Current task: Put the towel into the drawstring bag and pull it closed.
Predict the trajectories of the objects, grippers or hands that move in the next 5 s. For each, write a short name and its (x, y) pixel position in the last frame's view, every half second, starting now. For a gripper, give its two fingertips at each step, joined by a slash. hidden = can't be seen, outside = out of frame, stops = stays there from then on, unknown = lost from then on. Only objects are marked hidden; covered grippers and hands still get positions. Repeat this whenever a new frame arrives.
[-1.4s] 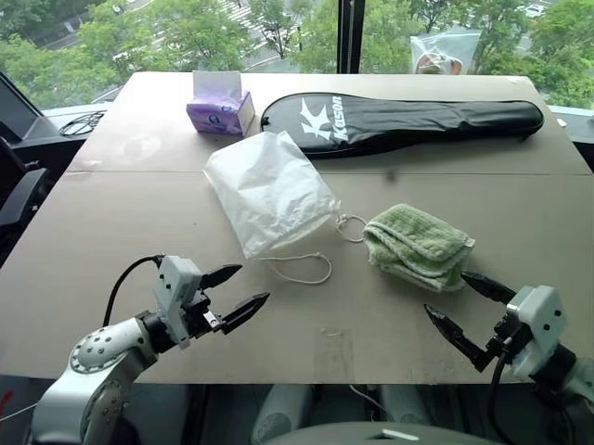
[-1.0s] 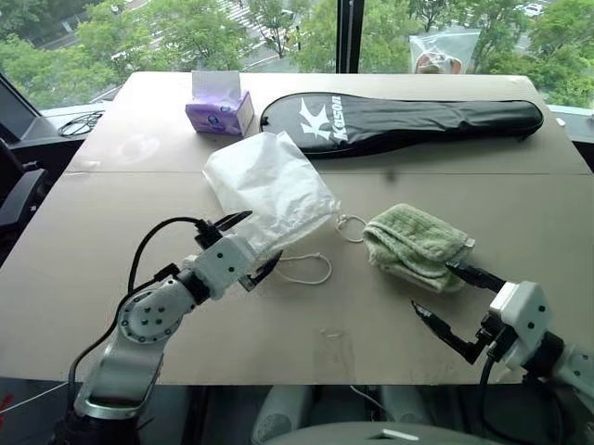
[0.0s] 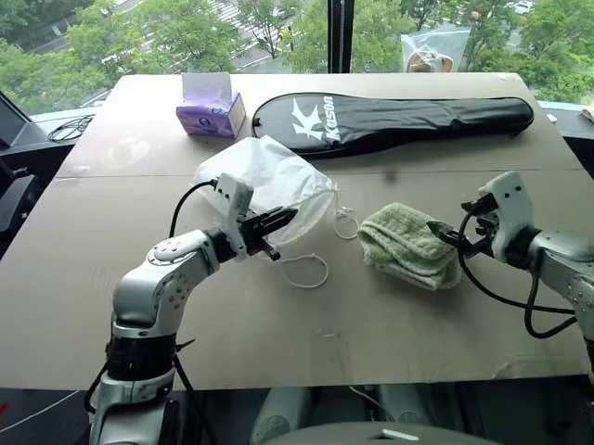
white drawstring bag: (265, 189) (265, 180) (265, 171) (259, 159) (259, 162) (267, 149) (277, 139) (273, 161) (256, 170) (247, 191) (258, 210)
green folded towel: (410, 246) (378, 245) (346, 245) (328, 241) (325, 238) (335, 225) (331, 217) (325, 226) (329, 221) (320, 218) (308, 230)
left gripper: (294, 209)/(298, 211) (305, 205)/(309, 208) (316, 201)/(320, 205) (323, 202)/(326, 206) (321, 216)/(324, 219) (319, 232)/(322, 235) (335, 225)/(339, 229) (325, 207)/(328, 210) (305, 196)/(308, 199) (312, 215)/(314, 218) (333, 225)/(336, 229)
right gripper: (432, 222)/(427, 223) (397, 226)/(392, 229) (362, 231)/(358, 234) (341, 233)/(338, 237) (337, 226)/(335, 231) (351, 214)/(348, 218) (344, 210)/(342, 215) (339, 218)/(336, 222) (344, 206)/(341, 210) (336, 202)/(332, 206) (319, 219)/(316, 224)

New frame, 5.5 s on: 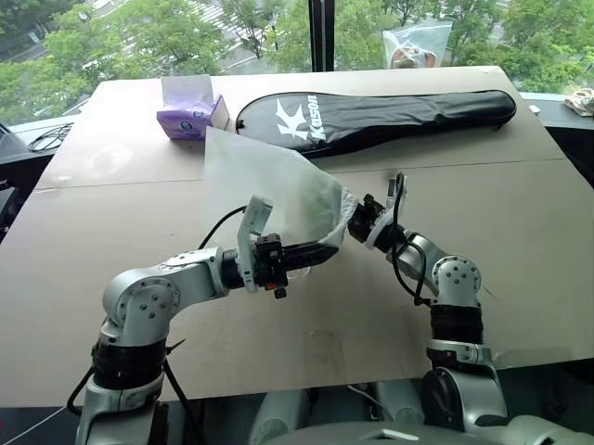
white drawstring bag: (272, 195) (268, 160) (283, 190) (287, 184) (254, 168) (266, 182) (295, 205) (313, 198) (313, 193) (304, 190) (270, 156)
green folded towel: (310, 212) (321, 190) (320, 204) (311, 208) (291, 203) (303, 209) (327, 226) (334, 218) (333, 212) (326, 210) (304, 191)
left gripper: (335, 246)/(339, 249) (312, 229)/(316, 233) (351, 219)/(354, 223) (312, 187)/(316, 190) (310, 201)/(313, 205) (326, 214)/(329, 217) (355, 233)/(358, 236) (335, 204)/(339, 207) (326, 194)/(329, 197) (332, 197)/(335, 200) (330, 210)/(333, 212)
right gripper: (327, 203)/(324, 208) (331, 191)/(329, 196) (330, 206)/(327, 211) (358, 203)/(336, 222) (314, 197)/(305, 207) (316, 200)/(312, 206) (339, 217)/(335, 223) (373, 227)/(356, 242) (384, 218)/(363, 233) (348, 223)/(339, 230) (305, 197)/(302, 203)

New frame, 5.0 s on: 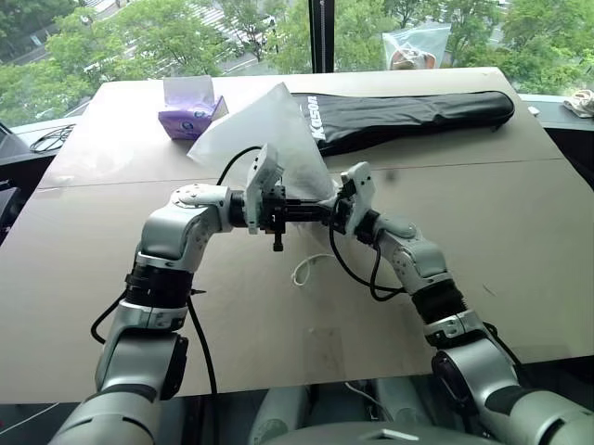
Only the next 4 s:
white drawstring bag: (270, 156) (291, 178) (295, 183) (294, 183) (297, 182) (303, 182) (314, 131) (340, 132) (363, 120)
green folded towel: (304, 191) (315, 203) (317, 205) (316, 204) (323, 204) (331, 204) (325, 137) (347, 167) (360, 154)
left gripper: (330, 210)/(333, 212) (318, 199)/(322, 201) (316, 197)/(319, 199) (313, 194)/(316, 197) (317, 218)/(325, 229) (323, 249)/(337, 269) (257, 114)/(262, 120) (191, 56)/(196, 61) (127, 49)/(133, 54)
right gripper: (305, 197)/(302, 203) (356, 218)/(339, 232) (367, 210)/(360, 217) (382, 199)/(379, 204) (383, 199)/(379, 204) (379, 201)/(375, 206) (405, 112)/(401, 118) (456, 76)/(451, 82) outside

